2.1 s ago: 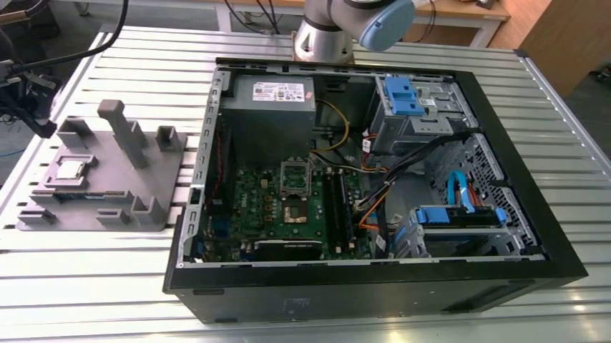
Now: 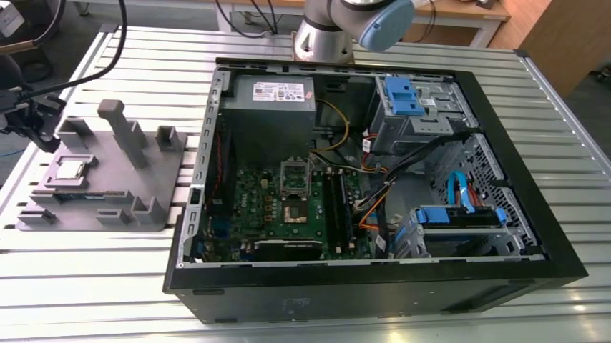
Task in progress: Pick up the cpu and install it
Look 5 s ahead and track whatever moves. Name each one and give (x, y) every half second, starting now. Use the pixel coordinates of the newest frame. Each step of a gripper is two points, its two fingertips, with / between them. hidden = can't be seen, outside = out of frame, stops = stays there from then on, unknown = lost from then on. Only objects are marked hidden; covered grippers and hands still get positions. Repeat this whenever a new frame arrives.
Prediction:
gripper: (58, 172)/(58, 172) (59, 173)/(58, 173) (57, 174)/(57, 174) (58, 174)/(57, 174) (60, 176)/(59, 176) (61, 180)/(61, 180) (63, 183)/(62, 183) (65, 186)/(64, 186) (67, 186)/(67, 186) (70, 186)/(70, 186) (73, 188)/(73, 188)

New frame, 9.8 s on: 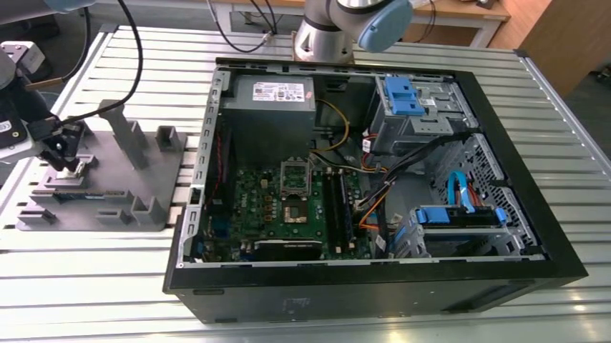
gripper: (77, 191)/(71, 191) (83, 190)/(65, 191) (87, 189)/(59, 191) (89, 190)/(59, 192) (90, 191)/(60, 193) stops

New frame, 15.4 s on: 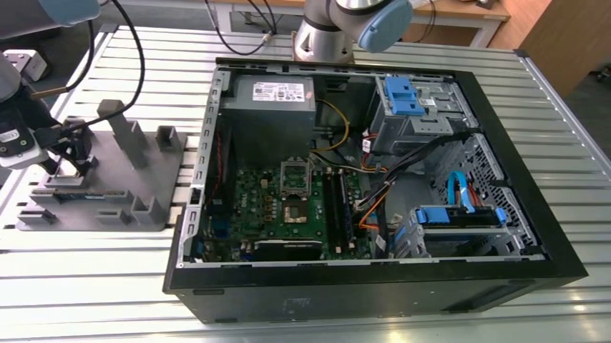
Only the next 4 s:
silver CPU chip: (69, 169) (69, 169) (69, 169) (69, 169) (68, 168) (67, 167) (64, 164) (61, 161) (58, 158)
gripper: (89, 193)/(61, 195) (89, 193)/(61, 195) (87, 193)/(64, 195) (87, 193)/(64, 195) (87, 193)/(64, 195) (86, 192)/(62, 193) (83, 188)/(60, 190) (81, 185)/(57, 187) (79, 183)/(54, 185)

